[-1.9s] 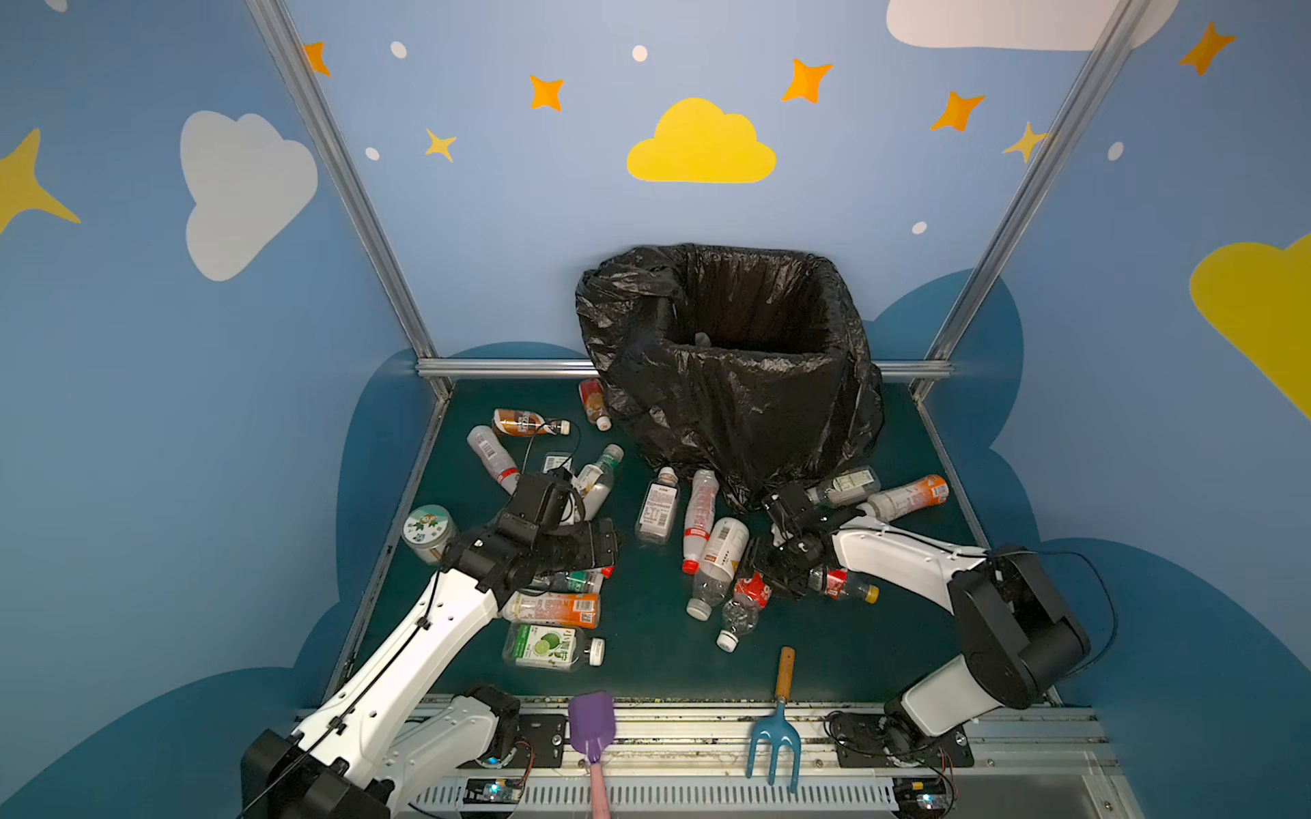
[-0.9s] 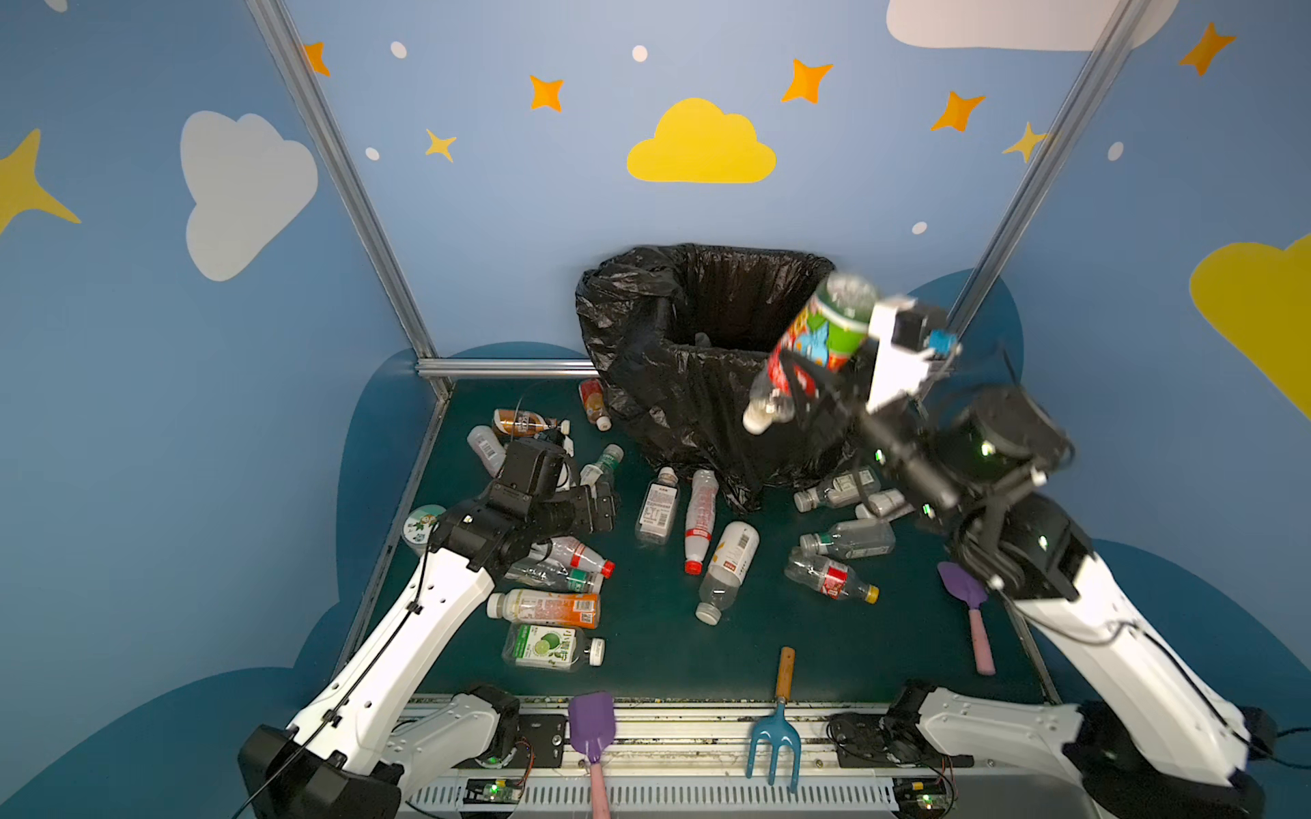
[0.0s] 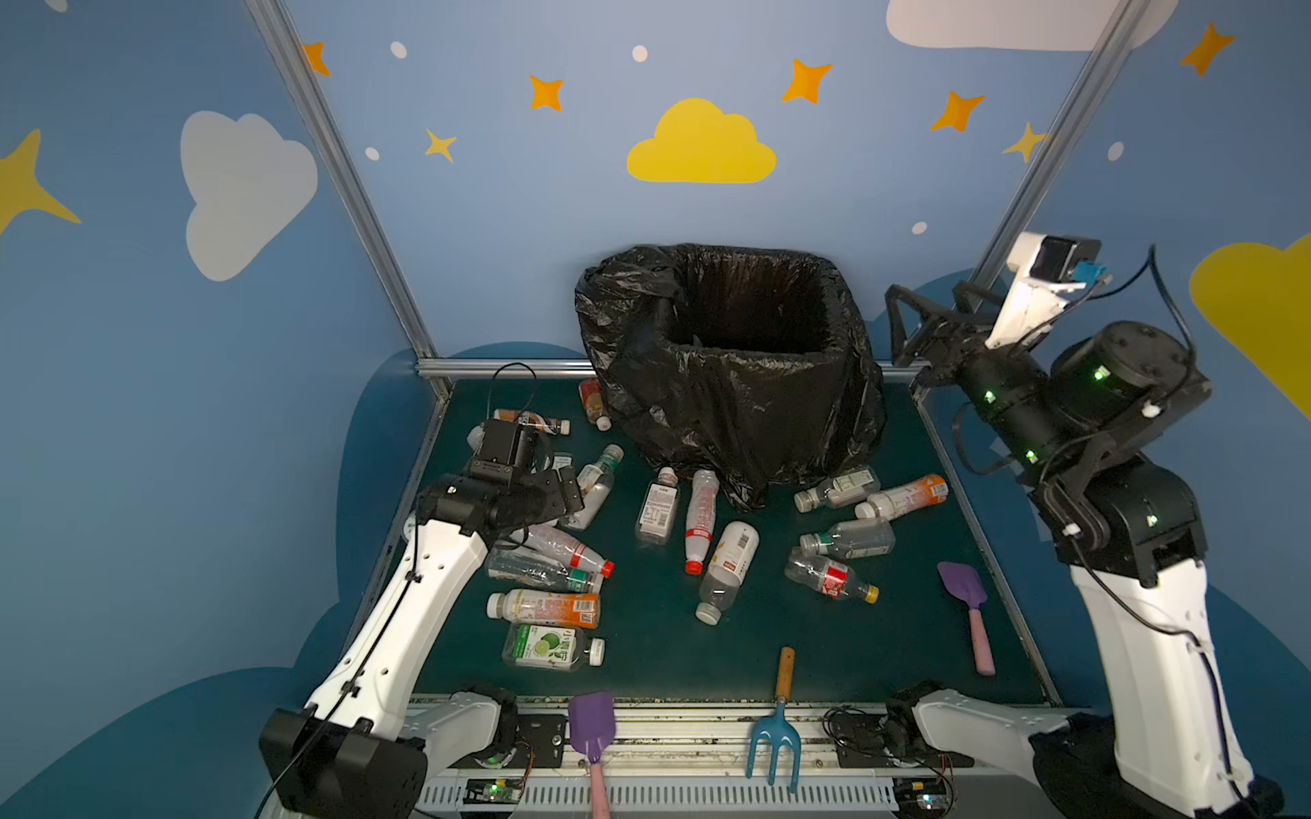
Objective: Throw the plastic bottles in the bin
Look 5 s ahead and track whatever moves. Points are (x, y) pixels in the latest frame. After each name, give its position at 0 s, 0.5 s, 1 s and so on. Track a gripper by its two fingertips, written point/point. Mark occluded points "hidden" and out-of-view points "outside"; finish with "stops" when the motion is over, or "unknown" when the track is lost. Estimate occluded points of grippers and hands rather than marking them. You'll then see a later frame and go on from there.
clear water bottle with green label: (547, 575) (547, 575) (547, 575) (547, 575) (547, 575) (547, 575) (545, 573) (542, 560) (546, 527) (513, 420) (615, 249)
left gripper: (574, 471)/(580, 508) (570, 520)/(558, 555) (563, 570)/(533, 607) (557, 596)/(516, 636) (554, 564)/(515, 603) (551, 545)/(512, 583) (548, 541)/(507, 576) (544, 527)/(504, 558) (538, 497)/(506, 525) (506, 400)/(488, 434) (624, 236)/(613, 283)
right gripper: (893, 291)/(899, 362) (804, 421)/(819, 471) (731, 520)/(753, 554) (704, 551)/(728, 581) (709, 549)/(734, 581) (715, 548)/(741, 581) (718, 545)/(745, 578) (717, 541)/(744, 574) (715, 536)/(744, 568) (715, 528)/(744, 561) (733, 518)/(757, 551)

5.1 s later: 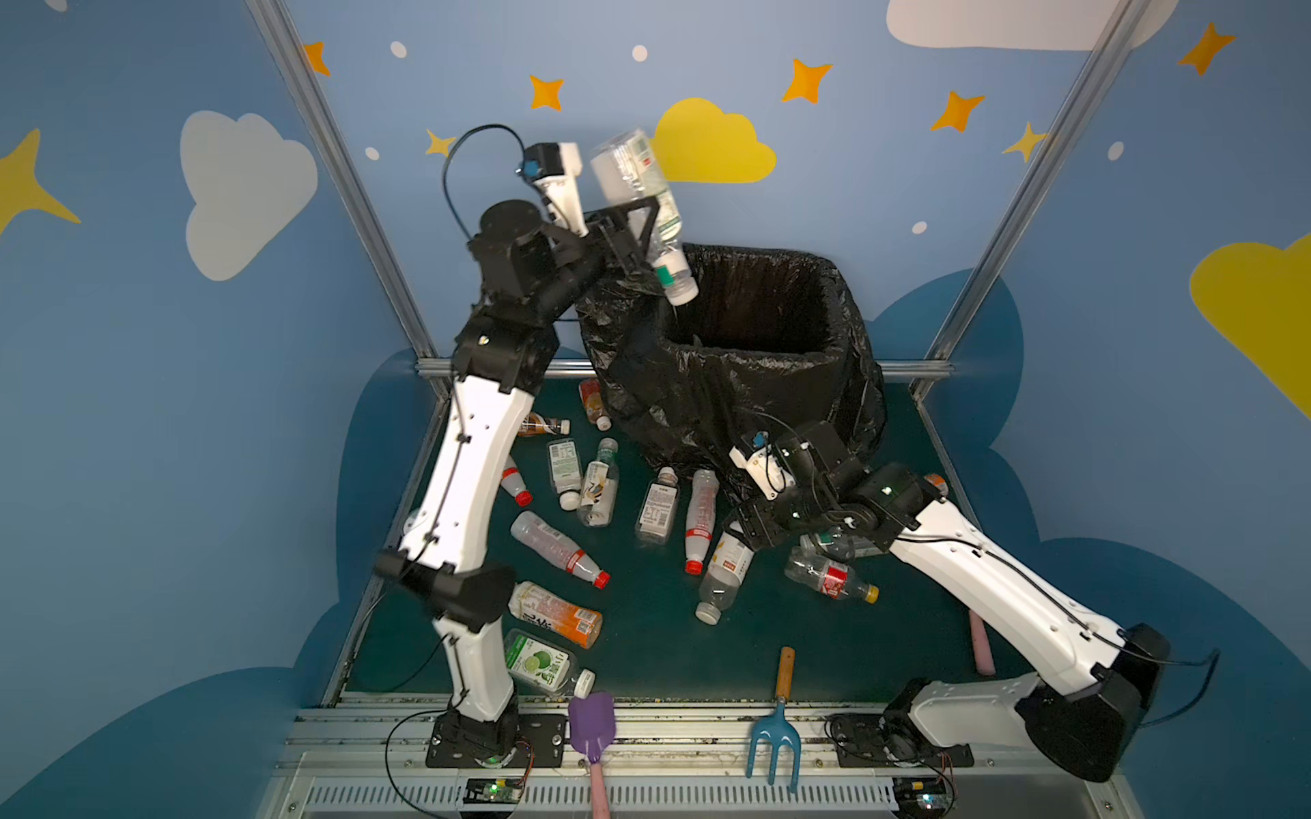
bottle with white and yellow label: (727, 569) (727, 569) (727, 569) (727, 569) (727, 569) (727, 569) (733, 567) (801, 398) (856, 227) hidden hidden
left gripper: (655, 201)/(645, 250) (659, 243)/(664, 286) (636, 365)/(642, 404) (606, 506)/(610, 543) (590, 519)/(599, 556) (584, 524)/(594, 561) (582, 522)/(592, 561) (591, 500)/(598, 538) (593, 481)/(598, 520) (592, 489)/(597, 527) (603, 489)/(602, 523)
right gripper: (737, 516)/(760, 549) (812, 495)/(820, 535) (808, 514)/(815, 553) (785, 543)/(795, 579) (748, 532)/(768, 565) (731, 531)/(757, 560) (733, 531)/(760, 555) (791, 376)/(814, 424) (816, 242)/(821, 303) (820, 327)/(823, 367) (870, 431)/(867, 471)

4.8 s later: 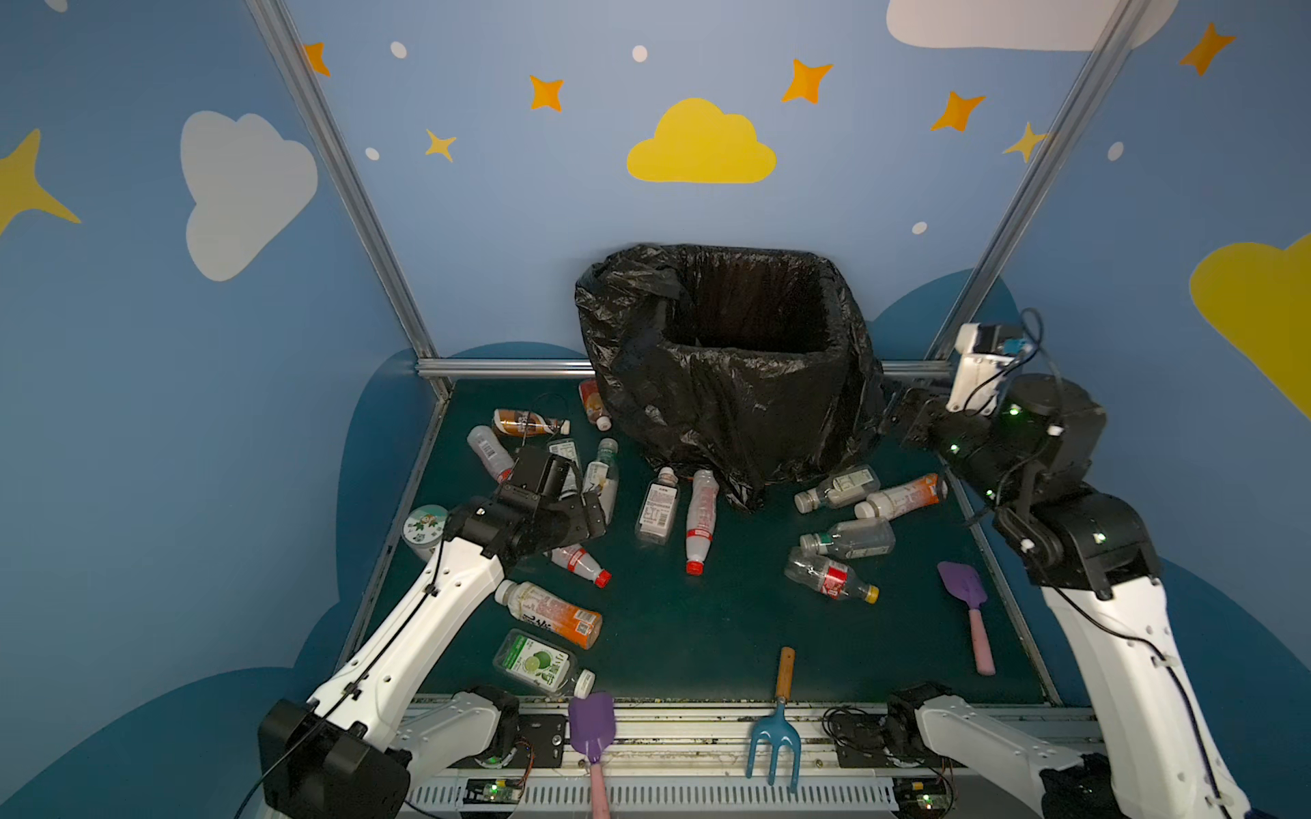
clear tea bottle with green neck band: (598, 483) (598, 483) (598, 483) (598, 483) (602, 485) (570, 477) (561, 457) (644, 385) (727, 313) (729, 324) (732, 335)
left gripper: (598, 498)/(602, 532) (610, 475)/(602, 510) (617, 465)/(580, 484) (619, 463)/(578, 477) (617, 471)/(582, 479) (584, 465)/(548, 478) (572, 446)/(537, 463) (648, 370)/(623, 396) (723, 295)/(709, 328) (688, 372)/(679, 407) (653, 450)/(650, 486)
right gripper: (895, 391)/(889, 432) (832, 491)/(834, 528) (815, 491)/(818, 528) (807, 487)/(813, 524) (807, 481)/(815, 520) (814, 479)/(820, 518) (819, 475)/(824, 514) (819, 467)/(825, 504) (819, 459)/(826, 493) (823, 487)/(832, 523) (827, 516)/(839, 553)

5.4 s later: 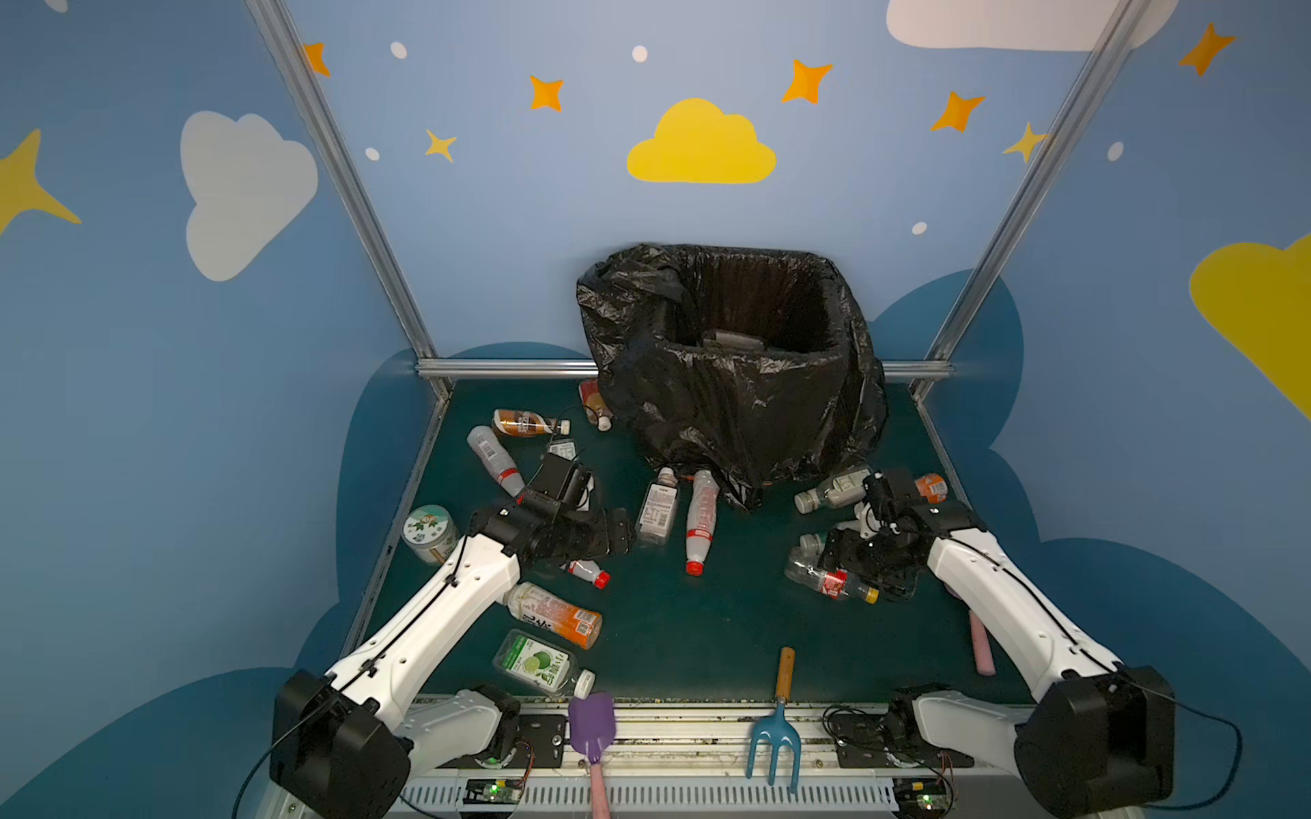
red-label bottle with yellow cap: (830, 579) (828, 577) (822, 588) (809, 606) (805, 609) (811, 610) (833, 568) (823, 404) hidden hidden hidden
left gripper: (625, 512)/(627, 549) (619, 512)/(620, 552) (613, 514)/(613, 555) (608, 518)/(608, 559) (608, 516)/(608, 557) (607, 517)/(607, 558) (611, 508)/(611, 549) (620, 482)/(621, 524) (619, 466)/(621, 509) (624, 477)/(625, 517) (628, 481)/(628, 520)
right gripper: (830, 538)/(844, 577) (818, 534)/(841, 569) (807, 541)/(839, 573) (797, 560)/(837, 588) (794, 570)/(831, 588) (797, 571)/(833, 588) (821, 530)/(852, 554) (827, 367)/(844, 406) (821, 247)/(827, 292) (910, 360)/(910, 399) (931, 413)/(943, 452)

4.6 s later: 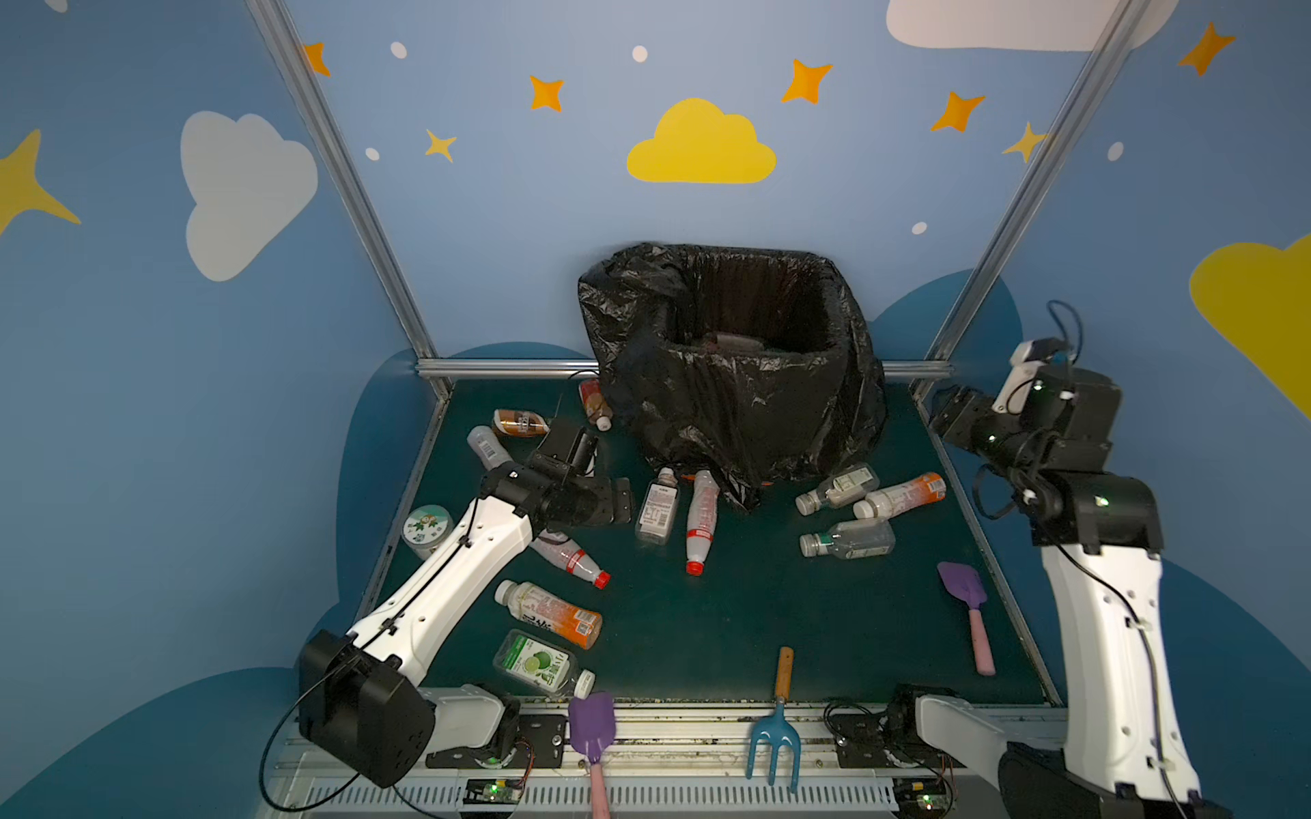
red-label bottle with yellow cap: hidden hidden hidden hidden (840, 428) (840, 428) (840, 428) (851, 433) (900, 422) (939, 393) (855, 258)
left gripper: (627, 481)/(627, 520) (628, 481)/(628, 520) (626, 478)/(627, 517) (616, 472)/(619, 510) (606, 467)/(611, 504) (599, 464)/(605, 501) (592, 463)/(599, 500) (585, 465)/(592, 502) (585, 465)/(591, 502) (582, 456)/(590, 497) (582, 437)/(590, 480)
right gripper: (934, 393)/(932, 430) (930, 420)/(947, 459) (901, 418)/(928, 455) (862, 398)/(888, 431) (846, 397)/(871, 427) (838, 400)/(863, 425) (836, 406)/(860, 429) (845, 416)/(870, 440) (894, 406)/(914, 439) (928, 381)/(937, 426) (838, 247)/(846, 300)

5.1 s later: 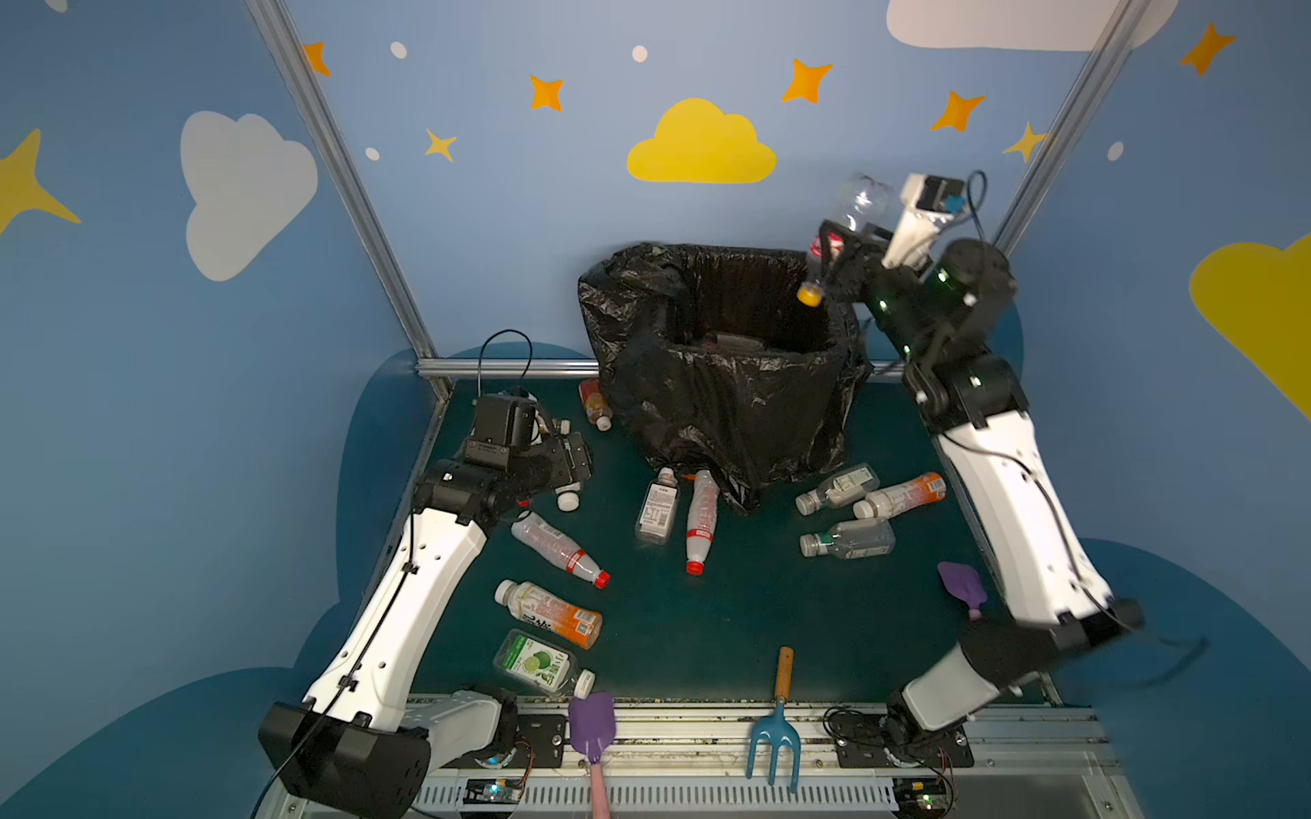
red-label bottle with yellow cap: (842, 238) (723, 328) stops
frosted bottle with red cap: (498, 463) hidden hidden (498, 463) (498, 463) (498, 463) (501, 461) (503, 464) (504, 447) (498, 393) (571, 277)
left gripper: (582, 434)/(590, 477) (559, 450)/(569, 493) (525, 473)/(507, 509) (508, 461)/(475, 489) (510, 437)/(476, 465) (512, 434)/(475, 463) (509, 437)/(478, 464) (509, 442)/(481, 468) (508, 426)/(481, 452) (498, 375)/(477, 403) (586, 276)/(570, 317)
right gripper: (823, 227)/(832, 281) (836, 274)/(840, 334) (755, 383)/(767, 428) (697, 439)/(715, 473) (687, 432)/(706, 465) (686, 430)/(705, 463) (703, 419)/(717, 450) (716, 412)/(728, 444) (731, 404)/(745, 437) (793, 389)/(794, 426) (824, 383)/(817, 424)

